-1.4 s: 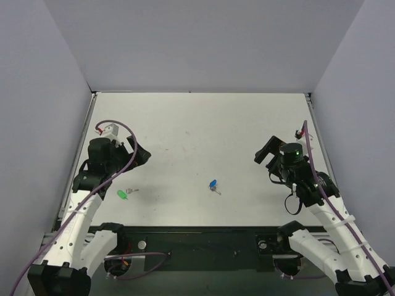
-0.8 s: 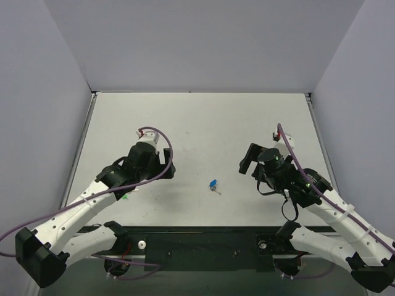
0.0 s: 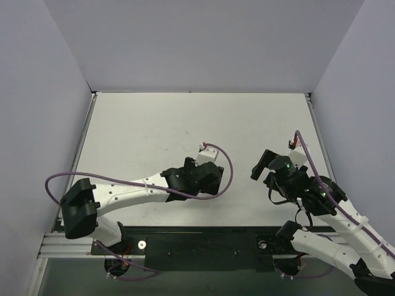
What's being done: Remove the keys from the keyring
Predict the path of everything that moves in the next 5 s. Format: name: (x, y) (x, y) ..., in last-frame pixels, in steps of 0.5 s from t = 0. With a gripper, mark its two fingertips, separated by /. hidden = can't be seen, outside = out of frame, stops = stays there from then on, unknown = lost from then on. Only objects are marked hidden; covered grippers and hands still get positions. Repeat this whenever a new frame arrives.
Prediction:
keyring with blue tag and key: hidden hidden hidden hidden hidden (215, 184) (217, 177) (219, 169) (217, 159) (214, 145) (217, 140)
robot's left gripper: (195, 177)/(215, 183) (206, 178)/(224, 184) (204, 180)/(217, 185) (206, 182)/(214, 185) (209, 182)/(211, 182) (212, 181)/(212, 181) (214, 171)/(214, 171) (219, 163)/(219, 163) (217, 155)/(217, 155) (211, 141)/(211, 141) (215, 136)/(215, 136)
robot's right gripper: (253, 170)/(278, 180) (259, 176)/(283, 185) (260, 179)/(284, 189) (259, 180)/(283, 189) (259, 180)/(283, 189) (257, 180)/(281, 190) (252, 172)/(273, 181) (242, 165)/(259, 168) (232, 161)/(245, 155) (225, 154)/(233, 145) (215, 147)/(221, 137)

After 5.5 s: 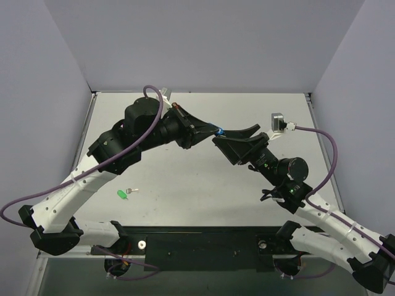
keyring with blue tag and key: (218, 133) (215, 131) (212, 129) (211, 129) (211, 129) (209, 130) (208, 131) (205, 133) (200, 142) (193, 168) (186, 193)
robot's left gripper: (216, 129)/(216, 129) (211, 125)/(211, 125) (210, 124)/(210, 124) (209, 123)/(209, 123) (209, 124)/(209, 124) (207, 124)/(207, 124) (205, 125)/(205, 125) (203, 126)/(203, 126) (188, 141)/(191, 133) (160, 164)/(167, 162) (169, 181)/(171, 187)
robot's right gripper: (214, 137)/(216, 131) (220, 133)/(219, 128) (217, 133)/(216, 128) (214, 134)/(214, 130) (212, 133)/(212, 130) (209, 133)/(210, 131) (207, 133)/(208, 132) (205, 134)/(206, 133) (202, 141)/(202, 141) (192, 192)/(192, 191) (187, 213)/(187, 211)

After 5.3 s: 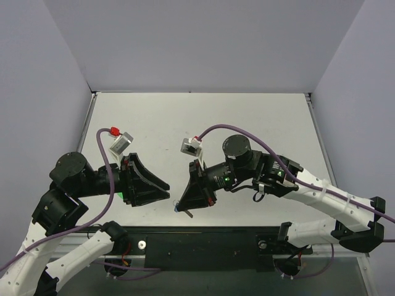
keyring with blue tag and key: (181, 210) (176, 208) (173, 207) (171, 206) (171, 209) (170, 209) (166, 195) (165, 184) (163, 180) (161, 177) (160, 176)
robot's left gripper: (169, 186)/(170, 193) (167, 189)/(168, 195) (166, 192)/(167, 195) (167, 195)/(167, 195) (166, 202)/(166, 202) (164, 201)/(164, 201) (161, 187)/(161, 187) (159, 177)/(159, 177) (156, 171)/(156, 171) stops
robot's right gripper: (177, 209)/(177, 207) (170, 205)/(170, 203) (168, 204)/(169, 202) (167, 204)/(168, 202) (167, 210)/(167, 209) (166, 210)/(166, 207) (167, 199)/(168, 189) (166, 177)/(168, 169) (161, 174)/(162, 169) (161, 172)/(162, 168) (159, 170)/(160, 167)

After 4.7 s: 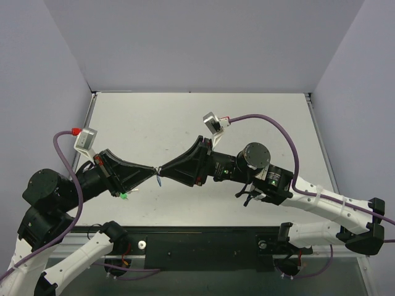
keyring with blue tag and key: (160, 176) (160, 176) (159, 176) (156, 176) (167, 188) (172, 193) (180, 189) (180, 184) (189, 184) (197, 184) (194, 184)
robot's left gripper: (155, 169)/(155, 169) (155, 168)/(155, 168) (154, 168)/(154, 168) (155, 168)/(155, 168) (162, 182)/(162, 182) (164, 185)/(165, 188) (151, 178)/(152, 185) (150, 168)/(151, 171) (149, 172)/(153, 171) (152, 174)/(158, 175) (171, 173)/(173, 177)
robot's right gripper: (160, 171)/(161, 167) (159, 169)/(160, 167) (158, 169)/(159, 167) (158, 170)/(159, 169) (167, 184)/(167, 183) (173, 190)/(173, 189) (180, 185)/(181, 184) (181, 181)/(182, 180) (205, 192)/(206, 192) (207, 188)/(208, 188) (195, 184)/(195, 184)

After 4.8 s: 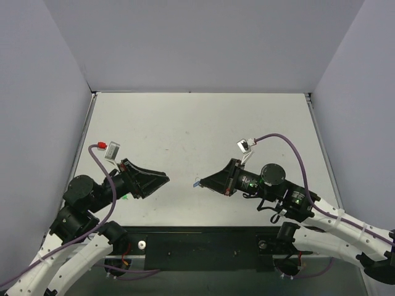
keyring with blue tag and key: (199, 183) (186, 186) (180, 184) (178, 184) (177, 187) (182, 192) (184, 194) (184, 190) stops
robot's left gripper: (165, 173)/(169, 176) (171, 173)/(172, 178) (171, 176)/(171, 180) (173, 177)/(173, 181) (176, 180)/(176, 181) (180, 181)/(180, 181) (186, 194)/(186, 194) (186, 187)/(190, 198) (175, 177)/(176, 185) (179, 175)/(180, 180) (178, 176)/(178, 176)
robot's right gripper: (201, 181)/(201, 181) (185, 185)/(186, 184) (181, 180)/(181, 179) (178, 180)/(179, 180) (177, 183)/(177, 182) (179, 183)/(180, 183) (184, 197)/(185, 196) (182, 191)/(183, 190) (182, 183)/(183, 183) stops

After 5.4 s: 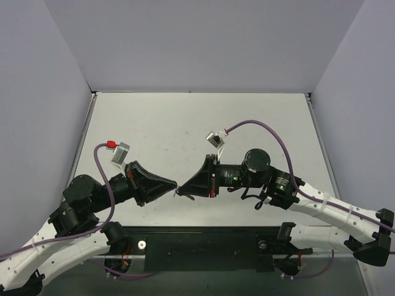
keyring with blue tag and key: (181, 193) (181, 206) (180, 210) (179, 206) (178, 201) (178, 199) (177, 199) (176, 199) (176, 200) (178, 206) (179, 209)
robot's left gripper: (177, 184)/(177, 184) (180, 197)/(180, 197) (178, 198)/(180, 204) (165, 184)/(168, 193) (169, 183)/(169, 189) (171, 183)/(171, 188) (174, 183)/(173, 188) (174, 186)/(174, 186) (174, 189)/(174, 189) (174, 197)/(174, 197) (175, 203)/(175, 203)
robot's right gripper: (178, 190)/(179, 189) (178, 205)/(178, 205) (177, 210)/(178, 209) (177, 205)/(177, 204) (175, 198)/(176, 197) (175, 196)/(176, 195) (175, 196)/(175, 195) (174, 195)/(175, 194) (175, 197)/(176, 196) (176, 203)/(176, 202) (176, 207)/(177, 206)

